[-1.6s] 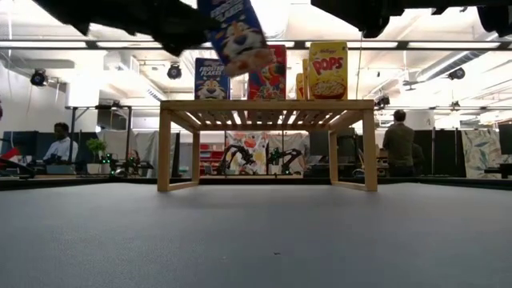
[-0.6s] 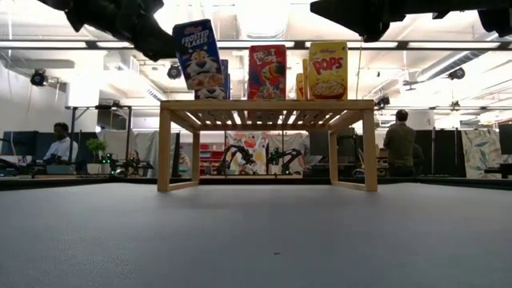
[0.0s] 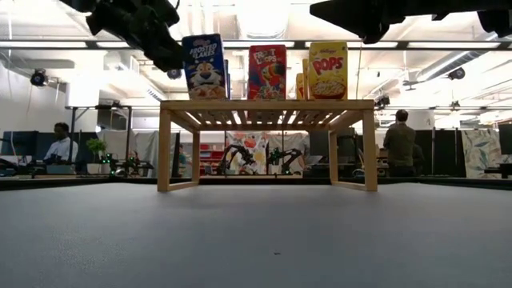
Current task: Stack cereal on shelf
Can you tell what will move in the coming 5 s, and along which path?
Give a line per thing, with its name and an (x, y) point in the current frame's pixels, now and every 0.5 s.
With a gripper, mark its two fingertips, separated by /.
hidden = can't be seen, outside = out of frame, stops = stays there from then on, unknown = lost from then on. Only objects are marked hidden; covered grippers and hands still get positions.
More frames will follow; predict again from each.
robot's left gripper: (194, 66)/(191, 60) (194, 73)/(191, 66) (194, 74)/(190, 65) (179, 58)/(174, 48) (154, 30)/(151, 23) (139, 25)/(137, 22) (142, 42)/(140, 39) (130, 27)/(128, 24) (125, 42)/(122, 40) (128, 56)/(125, 54) (129, 70)/(126, 68)
robot's right gripper: outside/(312, 13) outside/(312, 13) outside/(311, 15) outside/(312, 12) outside/(340, 3) outside (416, 8)/(416, 8) (423, 8)/(423, 8) (421, 34)/(421, 34) (423, 49)/(423, 49) (424, 63)/(424, 63)

